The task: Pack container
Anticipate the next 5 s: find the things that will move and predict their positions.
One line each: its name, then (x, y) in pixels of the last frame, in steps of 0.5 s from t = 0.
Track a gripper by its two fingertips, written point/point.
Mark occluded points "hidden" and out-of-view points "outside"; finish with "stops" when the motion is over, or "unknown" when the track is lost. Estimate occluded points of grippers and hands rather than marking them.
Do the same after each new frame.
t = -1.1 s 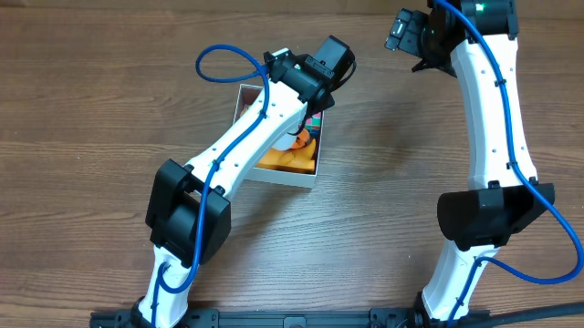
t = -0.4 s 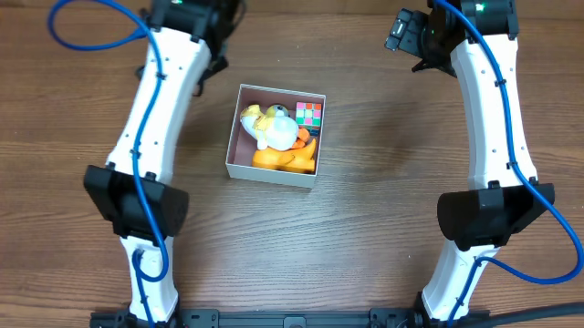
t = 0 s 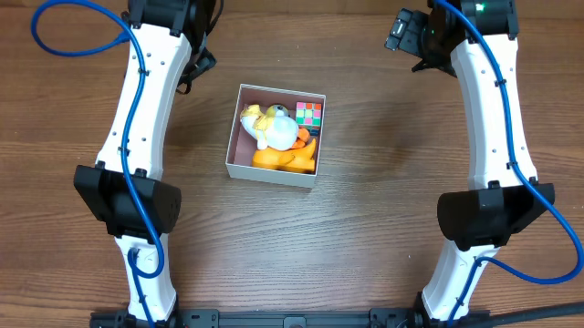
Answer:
robot's left gripper: (147, 98)/(187, 72) (153, 103)/(193, 76) (122, 81)/(166, 36) (112, 110)/(156, 77) (128, 183)/(177, 174) (145, 211)/(193, 209) (146, 232)/(193, 228) stops
robot's right gripper: (398, 42)/(444, 61) (398, 42)/(444, 61) (398, 42)/(444, 61) (398, 42)/(444, 61) (398, 42)/(444, 61) (398, 42)/(444, 61) (398, 42)/(444, 61) (398, 42)/(444, 61) (399, 40)/(445, 59) (435, 63)/(485, 88) (412, 149)/(453, 162)

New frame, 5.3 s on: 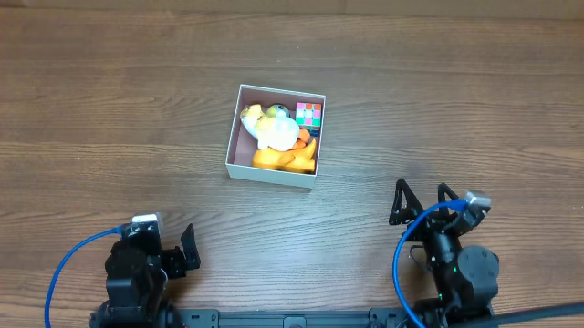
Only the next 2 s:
robot's right gripper: (400, 181)/(439, 185) (394, 194)/(435, 196) (387, 209)/(427, 212) stops

